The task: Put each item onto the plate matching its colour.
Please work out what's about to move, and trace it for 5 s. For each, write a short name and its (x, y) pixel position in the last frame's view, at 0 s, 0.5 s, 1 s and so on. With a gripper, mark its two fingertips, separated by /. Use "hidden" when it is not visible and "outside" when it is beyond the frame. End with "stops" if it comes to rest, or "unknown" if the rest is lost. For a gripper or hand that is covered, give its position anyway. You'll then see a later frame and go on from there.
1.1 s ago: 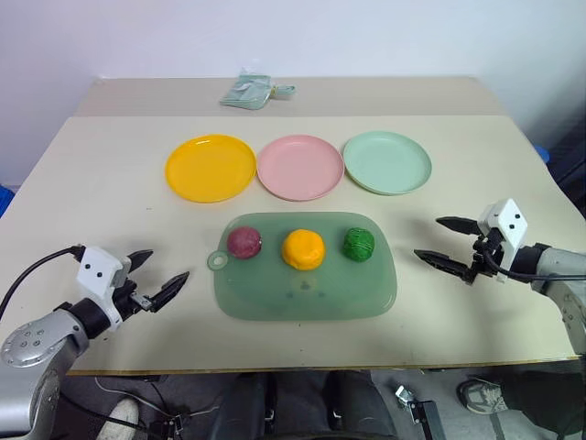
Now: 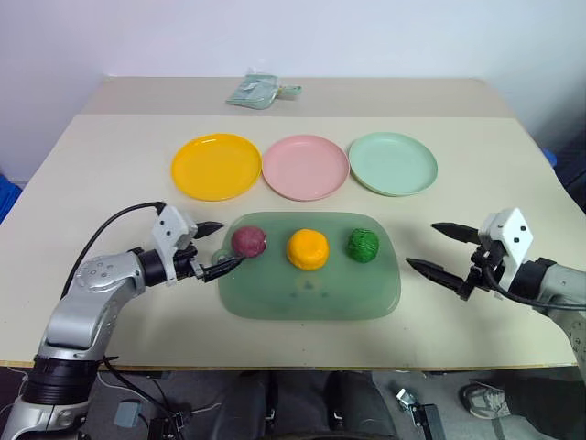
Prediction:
purple ball: (248, 241) (258, 220) (271, 195) (284, 169) (286, 169) (288, 170) (288, 170) (288, 170) (288, 170) (288, 170) (283, 170)
yellow ball: (308, 249) (309, 249) (311, 249) (313, 249) (314, 249) (316, 249) (317, 248) (298, 232) (206, 148) (208, 164) (209, 169)
left gripper: (224, 225)/(246, 256) (244, 200)/(266, 229) (257, 168)/(282, 193) (270, 137)/(298, 158) (266, 156)/(286, 178) (258, 157)/(275, 171) (288, 187)/(307, 219) (292, 218)/(304, 251) (195, 150)/(223, 154) (212, 171)/(239, 184) (232, 178)/(259, 202)
right gripper: (430, 225)/(405, 258) (418, 230)/(393, 264) (410, 230)/(383, 264) (402, 230)/(374, 264) (400, 234)/(374, 270) (394, 235)/(368, 272) (390, 238)/(367, 276) (391, 236)/(366, 273) (394, 226)/(367, 262) (385, 223)/(359, 256) (376, 223)/(351, 253)

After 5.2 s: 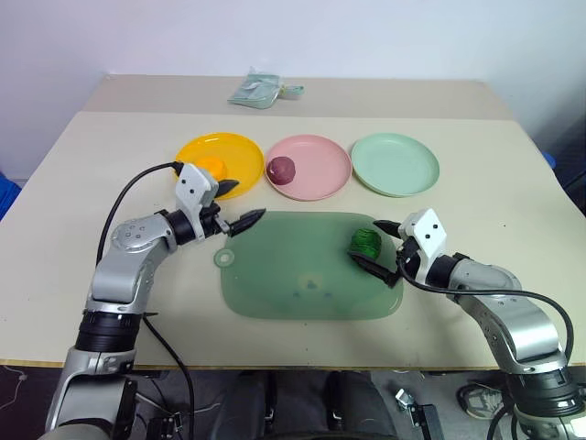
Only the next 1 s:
green ball: (365, 246) (365, 212) (389, 170)
left gripper: (240, 181)/(266, 209) (266, 224)/(284, 263) (268, 232)/(291, 270)
right gripper: (373, 223)/(347, 252) (377, 201)/(351, 221) (398, 162)/(373, 174)

